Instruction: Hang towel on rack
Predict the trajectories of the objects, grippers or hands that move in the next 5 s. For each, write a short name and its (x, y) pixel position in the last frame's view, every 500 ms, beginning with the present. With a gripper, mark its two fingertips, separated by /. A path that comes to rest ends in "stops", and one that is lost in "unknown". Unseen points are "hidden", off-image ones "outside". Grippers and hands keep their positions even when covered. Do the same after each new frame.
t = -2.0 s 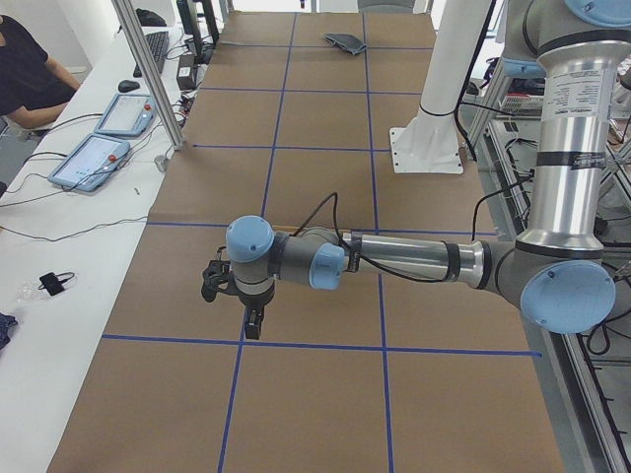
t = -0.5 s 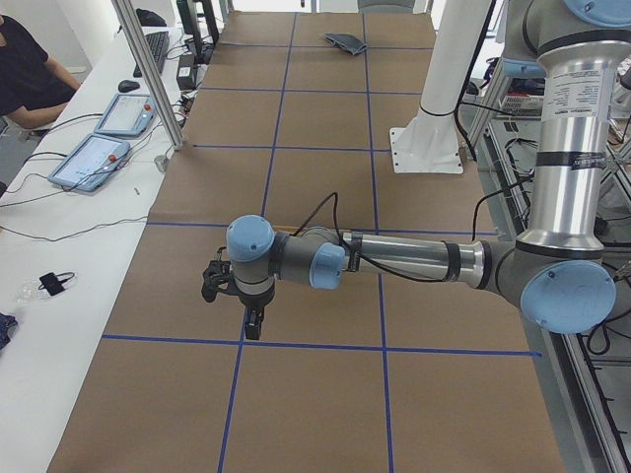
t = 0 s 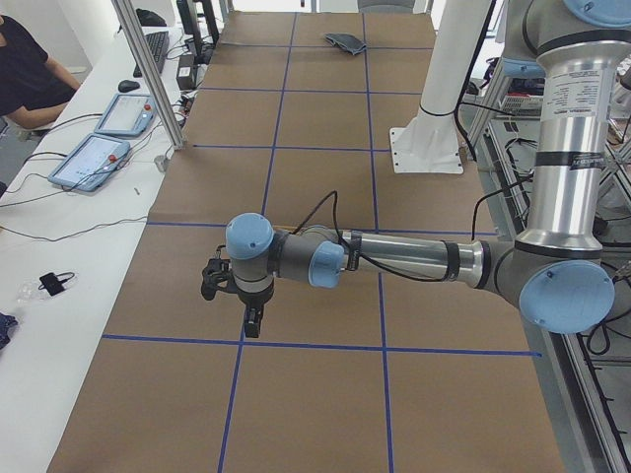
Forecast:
robot's left gripper: (256, 331)/(262, 297) (253, 328)/(260, 294) (252, 326)/(259, 292) (253, 326)/(260, 293) (254, 327)/(261, 293) (253, 325)/(260, 292) (252, 324)/(259, 291) (251, 323)/(259, 290) (248, 321)/(256, 287) stops
robot's right gripper: (306, 6)/outside (305, 5)/outside (305, 5)/outside (309, 7)/outside (311, 9)/(313, 2) (317, 12)/(317, 5) (323, 18)/(322, 12) (328, 28)/(328, 22) (332, 34)/(331, 28) stops

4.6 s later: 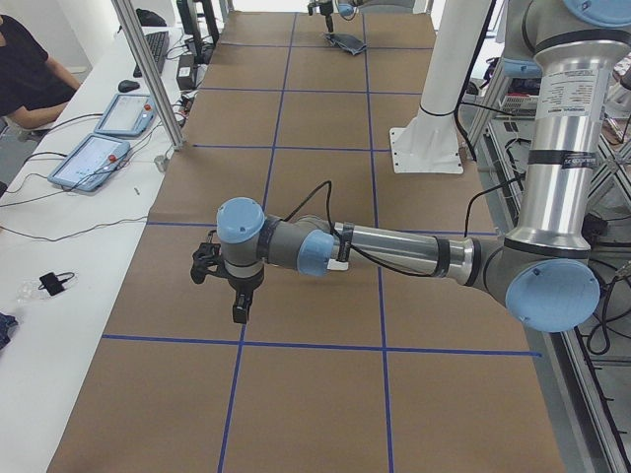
dark grey towel: (345, 42) (346, 42) (346, 42) (341, 40) (324, 30) (310, 24) (299, 25) (298, 37) (308, 57) (312, 66) (315, 72)
robot's left gripper: (244, 318)/(253, 285) (244, 318)/(252, 285) (244, 317)/(251, 284) (242, 314)/(249, 281) (229, 282)/(231, 251) (224, 227)/(222, 201) (240, 172)/(234, 148) (260, 131)/(250, 109) (279, 109)/(270, 88) (301, 99)/(294, 77) (304, 84)/(295, 62)
robot's right gripper: (335, 37)/(334, 31) (335, 37)/(334, 33) (334, 37)/(334, 36) (330, 32)/(330, 32) (319, 17)/(319, 17) (304, 1)/(304, 1) outside (294, 17)/(293, 17) (306, 46)/(306, 45) (310, 54)/(310, 54) (311, 55)/(311, 55)

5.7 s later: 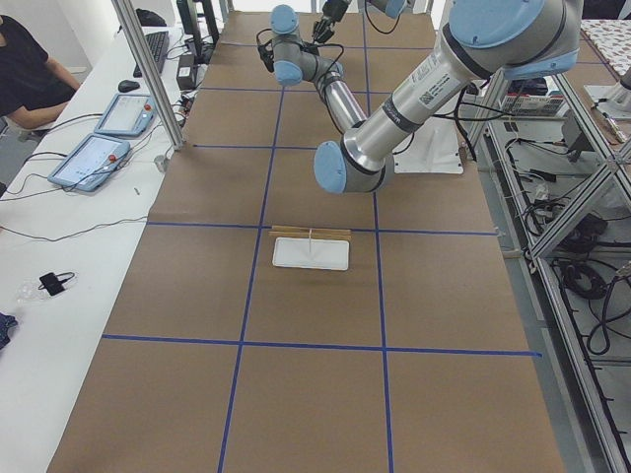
dark grey towel: (315, 72) (315, 72) (315, 72) (314, 72) (313, 72) (313, 73) (309, 81) (301, 95) (296, 116) (291, 138) (288, 162)
robot's left gripper: (300, 77)/(291, 57) (301, 76)/(292, 55) (303, 74)/(294, 55) (303, 72)/(296, 58) (304, 72)/(299, 63) (303, 67)/(303, 67) (302, 65)/(302, 64) (293, 69)/(293, 69) (282, 91)/(282, 91) (278, 115)/(278, 114) (279, 142)/(279, 142)
robot's right gripper: (312, 52)/(312, 52) (312, 53)/(311, 53) (309, 53)/(309, 52) (309, 52)/(309, 52) (309, 52)/(308, 51) (309, 52)/(309, 52) (309, 53)/(308, 52) (315, 46)/(310, 40) (303, 21)/(299, 9) (289, 8)/outside (287, 1)/outside

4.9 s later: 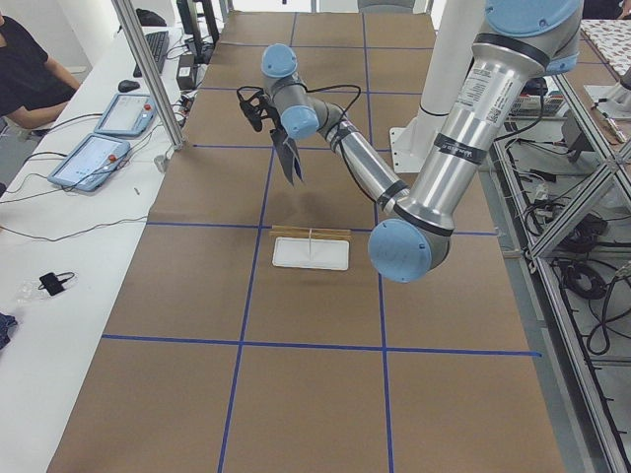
dark grey towel: (287, 157) (291, 192) (297, 215) (304, 230) (310, 242) stops
robot's left gripper: (279, 137)/(279, 137) (280, 172)/(280, 172) (290, 213)/(290, 213) (301, 244)/(301, 244) (297, 263)/(296, 260) (285, 269)/(280, 247) (268, 286)/(267, 259) (252, 309)/(260, 281) (250, 321)/(258, 290) (255, 331)/(258, 299) (262, 331)/(263, 297)
robot's right gripper: (286, 2)/outside (291, 2)/outside (294, 4)/outside (297, 0)/outside outside outside (303, 1)/outside (309, 3)/outside (315, 6)/outside (310, 5)/outside (308, 4)/outside

